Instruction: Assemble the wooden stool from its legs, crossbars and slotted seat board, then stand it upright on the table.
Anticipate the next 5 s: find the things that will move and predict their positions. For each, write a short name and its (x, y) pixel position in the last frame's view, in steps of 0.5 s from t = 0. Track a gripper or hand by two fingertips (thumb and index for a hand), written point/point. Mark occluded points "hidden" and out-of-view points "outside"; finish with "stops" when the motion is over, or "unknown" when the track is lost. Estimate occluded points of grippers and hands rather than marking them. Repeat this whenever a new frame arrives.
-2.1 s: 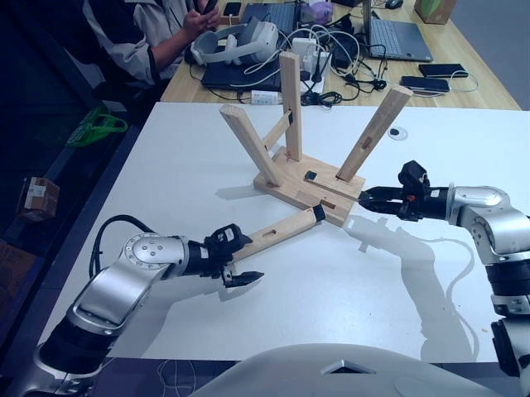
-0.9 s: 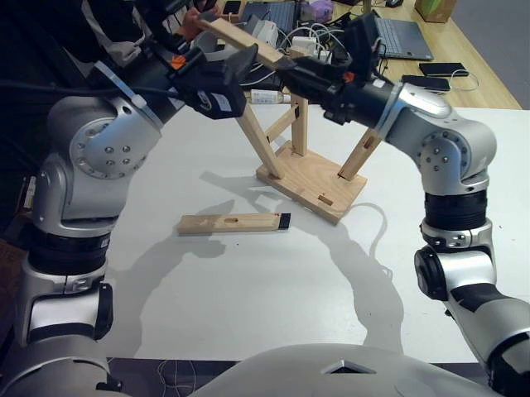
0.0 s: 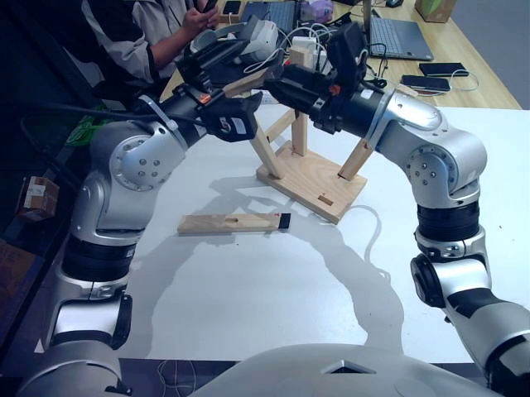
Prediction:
short wooden crossbar with black ends: (245, 84) (248, 78) (250, 72) (257, 73) (262, 94) (236, 142) (209, 190) (191, 209) (198, 192) (211, 183) (217, 188)
left gripper: (263, 93)/(249, 41) (260, 83)/(251, 46) (257, 72)/(252, 52) (261, 74)/(257, 63) (267, 99)/(260, 88) (243, 145)/(237, 137) (220, 191)/(214, 186) (201, 209)/(196, 206) (207, 191)/(201, 188) (219, 181)/(212, 179) (225, 186)/(219, 184)
right gripper: (263, 82)/(275, 70) (274, 86)/(286, 72) (285, 90)/(298, 73) (292, 83)/(309, 66) (295, 64)/(320, 51) (309, 56)/(328, 46) (323, 49)/(336, 40) (326, 55)/(337, 48) (321, 65)/(333, 57) (319, 74)/(331, 66) (318, 85)/(330, 79)

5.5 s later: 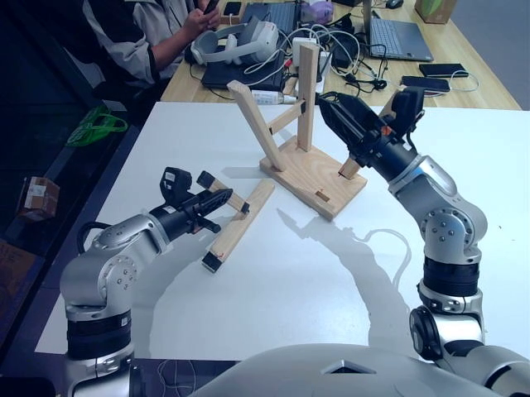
long slotted wooden leg: (238, 226) (238, 226) (239, 227) (239, 228) (239, 228) (237, 219) stops
short wooden crossbar with black ends: (224, 193) (226, 200) (228, 204) (229, 205) (231, 206) (237, 194) stops
left gripper: (233, 191)/(227, 189) (236, 198)/(230, 197) (237, 202)/(231, 201) (238, 204)/(232, 203) (239, 205)/(233, 203) (246, 196)/(241, 192) (240, 156)/(228, 146) (249, 132)/(232, 116) (270, 155)/(255, 139) (256, 155)/(241, 141) (244, 160)/(228, 149)
right gripper: (316, 98)/(329, 93) (324, 144)/(342, 136) (331, 169)/(351, 161) (336, 180)/(356, 172) (341, 189)/(361, 183) (339, 187)/(358, 180) (339, 185)/(358, 178) (339, 180)/(359, 173) stops
hand on the left: (214, 12)/(219, 15) (215, 12)/(220, 15) (216, 13)/(220, 16) (216, 14)/(221, 17) (216, 15)/(221, 18) (216, 15)/(221, 18) (215, 12)/(220, 15) (215, 11)/(220, 15) (217, 13)/(222, 16) (215, 12)/(220, 16) (204, 14)/(213, 21)
hand on the right: (205, 2)/(217, 7) (206, 2)/(218, 7) (206, 2)/(218, 8) (207, 3)/(218, 8) (207, 3)/(219, 9) (207, 3)/(219, 9) (206, 2)/(217, 7) (206, 2)/(217, 7) (207, 2)/(219, 8) (206, 2)/(218, 7) (199, 8)/(209, 14)

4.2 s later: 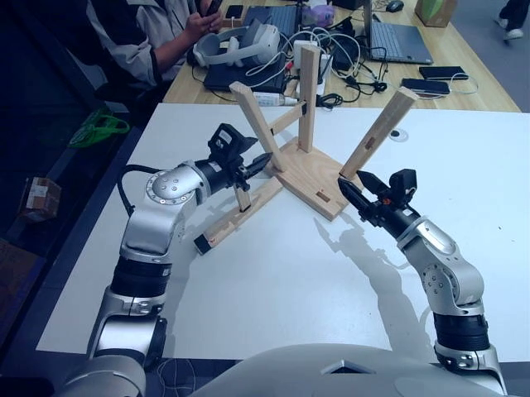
long slotted wooden leg: (238, 215) (238, 215) (238, 215) (248, 221) (251, 222) (251, 222) (247, 222) (242, 221) (239, 220) (239, 219) (235, 213)
short wooden crossbar with black ends: (241, 192) (238, 190) (241, 193) (271, 229) (278, 238) (278, 238) (274, 238) (268, 238) (265, 238) (263, 237) (255, 229)
dark smartphone: (214, 8) (211, 7) (200, 19) (205, 27) hidden hidden hidden hidden hidden hidden hidden
left gripper: (272, 154)/(258, 139) (248, 156)/(232, 142) (245, 163)/(228, 154) (270, 179)/(254, 169) (275, 188)/(262, 176) (275, 194)/(265, 182) (267, 199)/(258, 187) (254, 204)/(245, 192) (258, 202)/(249, 192) (266, 200)/(258, 191) (264, 198)/(258, 192)
hand on the left: (217, 14)/(222, 17) (214, 11)/(219, 15) (196, 17)/(209, 25) (196, 23)/(208, 29) outside outside outside outside outside outside outside
hand on the right: (208, 3)/(219, 8) (206, 2)/(217, 7) (194, 13)/(204, 19) (193, 20)/(205, 25) outside outside outside outside outside outside outside

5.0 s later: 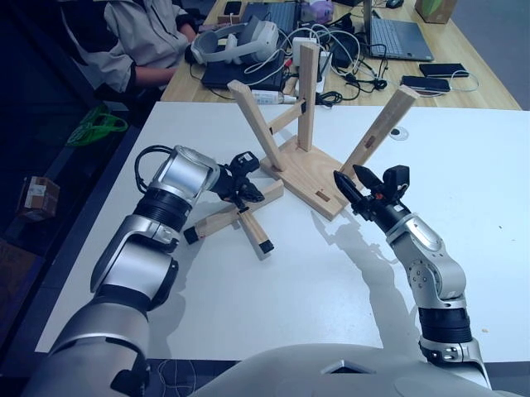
long slotted wooden leg: (235, 213) (261, 183) (278, 169) (288, 166) (298, 162) (288, 163) (273, 164) (260, 162) (255, 145) (249, 128) (250, 146)
short wooden crossbar with black ends: (255, 229) (278, 214) (294, 206) (304, 203) (315, 200) (308, 200) (297, 200) (287, 197) (286, 179) (285, 161) (283, 153)
left gripper: (264, 198)/(258, 192) (272, 170)/(267, 163) (281, 157)/(276, 150) (291, 155)/(285, 148) (300, 153)/(295, 145) (296, 150)/(289, 144) (288, 148)/(280, 143) (280, 141)/(272, 138) (273, 121)/(265, 117) (266, 100)/(257, 97) (250, 119)/(243, 115)
right gripper: (334, 171)/(353, 165) (329, 144)/(348, 140) (324, 132)/(343, 129) (320, 131)/(338, 128) (316, 130)/(333, 127) (319, 140)/(336, 135) (323, 152)/(341, 146) (323, 165)/(340, 157) (303, 179)/(320, 170) (282, 193)/(300, 183) (304, 200)/(321, 190)

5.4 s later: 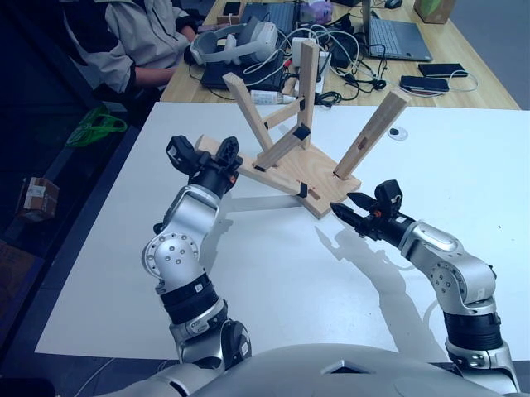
wooden stool with slotted seat and legs: (311, 142) (309, 141) (303, 140) (296, 140) (296, 140) (297, 142) (296, 143) (293, 142) stops
long slotted wooden leg: (252, 168) (253, 171) (242, 158) (236, 144) (234, 148) (237, 149) (237, 147) stops
left gripper: (236, 142)/(229, 137) (237, 146)/(230, 143) (230, 130)/(223, 127) (230, 112)/(223, 110) (229, 117)/(222, 115) (236, 121)/(229, 119) (241, 122)/(234, 119) stops
right gripper: (330, 203)/(347, 194) (331, 202)/(349, 193) (332, 200)/(349, 192) (332, 200)/(349, 192) (332, 199)/(349, 191) (334, 200)/(350, 191) (331, 188)/(346, 175) (325, 169)/(337, 149) (314, 163)/(325, 140) (307, 161)/(319, 140) (309, 157)/(322, 139)

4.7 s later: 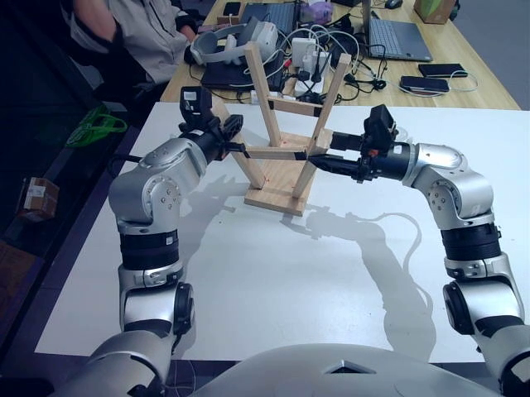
wooden stool with slotted seat and legs: (291, 141) (292, 143) (295, 146) (297, 146) (291, 148) (283, 150) (280, 149) (279, 148) (279, 149) (279, 147) (306, 148)
long slotted wooden leg: (234, 141) (237, 146) (237, 150) (236, 147) (229, 146) (218, 151) (214, 152) (216, 153) (214, 156) (214, 153) (270, 171)
short wooden crossbar with black ends: (276, 154) (276, 158) (277, 164) (277, 165) (267, 167) (256, 170) (255, 170) (258, 170) (257, 173) (258, 170) (313, 174)
left gripper: (243, 117)/(236, 115) (243, 122)/(236, 119) (245, 127)/(238, 125) (250, 148)/(243, 145) (246, 146)/(239, 144) (202, 74)/(183, 75) (171, 12)/(149, 12) (152, 61)/(130, 68) (180, 125)/(160, 123) (204, 152)/(187, 143) (266, 166)/(252, 154)
right gripper: (307, 158)/(320, 139) (311, 157)/(323, 139) (313, 156)/(326, 141) (311, 157)/(323, 141) (296, 165)/(309, 145) (288, 167)/(301, 147) (289, 167)/(302, 145) (328, 33)/(358, 29) (273, 92)/(296, 72) (267, 88)/(287, 71) (326, 64)/(348, 62)

